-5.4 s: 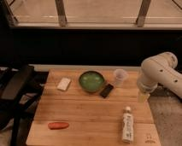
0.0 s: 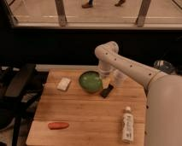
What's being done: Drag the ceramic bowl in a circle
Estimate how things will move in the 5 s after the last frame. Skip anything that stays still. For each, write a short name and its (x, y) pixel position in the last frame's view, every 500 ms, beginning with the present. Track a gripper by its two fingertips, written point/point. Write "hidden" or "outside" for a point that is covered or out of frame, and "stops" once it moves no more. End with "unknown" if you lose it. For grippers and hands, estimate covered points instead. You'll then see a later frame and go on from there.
robot's right gripper: (104, 90)/(100, 80) (103, 91)/(99, 81) (103, 93)/(96, 80) (100, 94)/(92, 81) (98, 96)/(91, 83) (98, 98)/(91, 85) (98, 100)/(90, 86) (98, 101)/(90, 87) (97, 102)/(90, 88) (95, 100)/(90, 91) (93, 99)/(90, 93)

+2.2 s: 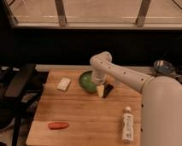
green ceramic bowl: (92, 82) (92, 82) (92, 83) (92, 83) (92, 83) (92, 84) (91, 84) (90, 85) (89, 87) (89, 88) (88, 89)
robot's right gripper: (99, 97)/(91, 84) (98, 99)/(90, 85) (97, 100)/(90, 87) (97, 101)/(90, 88) (97, 102)/(90, 89) (94, 99)/(91, 92) (93, 102)/(89, 95) (90, 101)/(89, 100) stops

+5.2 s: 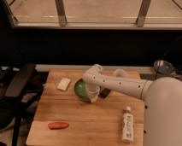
green ceramic bowl: (87, 89) (87, 89) (87, 91) (87, 88) (87, 86) (83, 85) (77, 91) (81, 94) (86, 90) (82, 88) (77, 92)
robot's right gripper: (91, 101)/(90, 100) (91, 101)/(90, 100) (91, 102)/(90, 101) (97, 106)/(96, 105) (99, 97)/(99, 96) (88, 94)/(87, 93) (80, 103)/(79, 103) (89, 105)/(88, 104) (97, 97)/(96, 96) (88, 97)/(87, 96) (83, 103)/(82, 102)

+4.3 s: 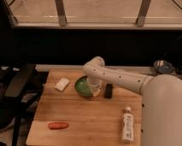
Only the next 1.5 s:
green ceramic bowl: (88, 86) (78, 90) (83, 93) (92, 92)
robot's right gripper: (94, 96)/(93, 95) (83, 101)/(82, 100) (89, 104)/(88, 103) (101, 100)/(100, 99)

